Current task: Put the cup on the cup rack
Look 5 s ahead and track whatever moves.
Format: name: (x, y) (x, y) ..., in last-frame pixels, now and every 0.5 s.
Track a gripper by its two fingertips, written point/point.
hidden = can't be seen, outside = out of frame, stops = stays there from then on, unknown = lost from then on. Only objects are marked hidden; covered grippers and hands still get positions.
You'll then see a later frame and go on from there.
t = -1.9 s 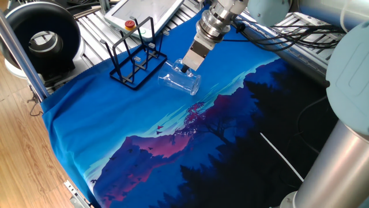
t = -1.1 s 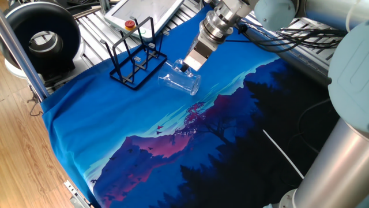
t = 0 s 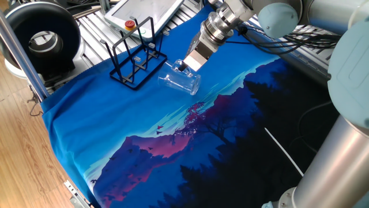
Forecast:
clear glass mug: (180, 79) (177, 77) (176, 77) (175, 77) (175, 77) (175, 77) (175, 77) (175, 76) (176, 74) (175, 72) (175, 71)

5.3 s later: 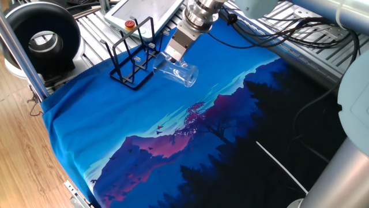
clear glass mug: (176, 70) (177, 68) (179, 69) (184, 69) (189, 68) (187, 62) (185, 57) (185, 54) (185, 46) (182, 39) (178, 37)
gripper: (173, 59)/(174, 58) (174, 58)/(175, 57) (178, 58)/(180, 57) (183, 59)/(184, 58) (188, 58)/(190, 57) (187, 49)/(188, 48) (186, 47)/(187, 46) (186, 45)/(187, 44) (186, 37)/(188, 35) (184, 30)/(185, 29) (180, 27)/(181, 26)

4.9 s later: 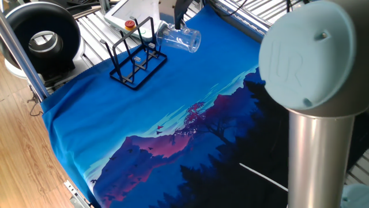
clear glass mug: (179, 37) (175, 38) (171, 40) stops
gripper: (180, 27)/(181, 26) (174, 26)/(175, 25) (167, 30)/(169, 29) (166, 31)/(167, 30) (171, 32)/(172, 31) (173, 33)/(174, 32) (171, 33)/(172, 31) (169, 34)/(169, 32) (169, 36)/(169, 34) (169, 37)/(169, 36) (166, 39)/(167, 38)

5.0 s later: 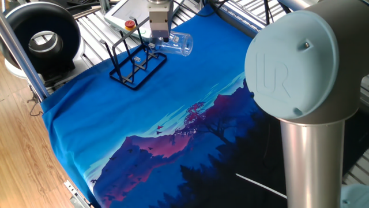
gripper: (167, 39)/(167, 37) (164, 41)/(164, 39) (163, 41)/(163, 39) (161, 41)/(162, 39) (158, 41)/(158, 40) (156, 41)/(156, 39) (154, 39)/(154, 38) (154, 39)/(154, 37) (155, 39)/(155, 37) (161, 38)/(161, 36) (163, 37)/(164, 35)

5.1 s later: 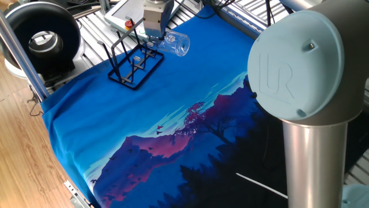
gripper: (163, 37)/(163, 36) (161, 38)/(162, 37) (159, 41)/(160, 39) (159, 42)/(160, 40) (159, 42)/(160, 41) (160, 40)/(161, 39) (160, 40)/(161, 39) (162, 40)/(163, 39) (165, 43)/(165, 41) stops

